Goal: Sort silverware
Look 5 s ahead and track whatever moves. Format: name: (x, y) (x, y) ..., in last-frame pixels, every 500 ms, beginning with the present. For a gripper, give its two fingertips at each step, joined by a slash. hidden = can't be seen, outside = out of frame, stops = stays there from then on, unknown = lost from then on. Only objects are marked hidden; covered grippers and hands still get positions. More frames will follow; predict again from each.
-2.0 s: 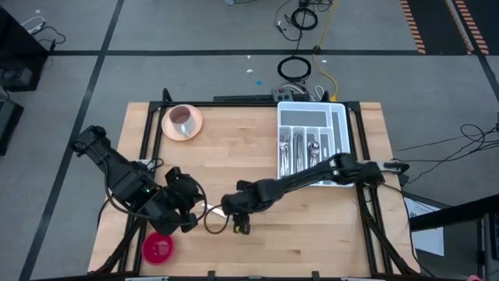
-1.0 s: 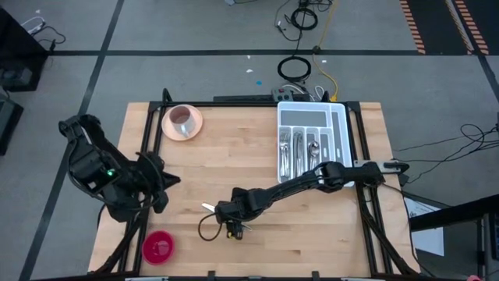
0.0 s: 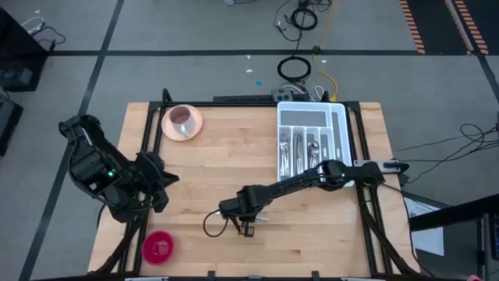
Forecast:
silver table knife: (241, 215) (253, 209) (257, 200) hidden (276, 133) (290, 115) (305, 129) (304, 148) (301, 152) stops
robot's right gripper: (251, 220)/(251, 220) (261, 210)/(261, 210) (264, 196)/(264, 196) (267, 160)/(267, 160) (273, 138)/(273, 138) (289, 119)/(289, 119) (316, 126)/(316, 126) (304, 155)/(304, 155) (301, 155)/(301, 155) stops

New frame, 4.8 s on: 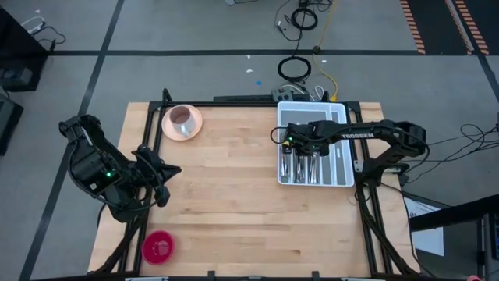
robot's left gripper: (180, 168)/(181, 170) (180, 168)/(181, 170) (180, 169)/(181, 170) (181, 169)/(182, 170) (181, 154)/(182, 156) (168, 136)/(168, 137) (148, 127)/(148, 128) (154, 129)/(154, 129) (164, 145)/(164, 145) (175, 154)/(175, 155) (185, 191)/(185, 191)
robot's right gripper: (298, 153)/(298, 153) (299, 159)/(299, 159) (297, 160)/(301, 160) (294, 163)/(301, 162) (296, 158)/(300, 154) (352, 132)/(348, 129) (389, 175)/(379, 166) (382, 172)/(375, 162) (348, 170)/(343, 161) (337, 181)/(332, 173) (330, 184)/(325, 176)

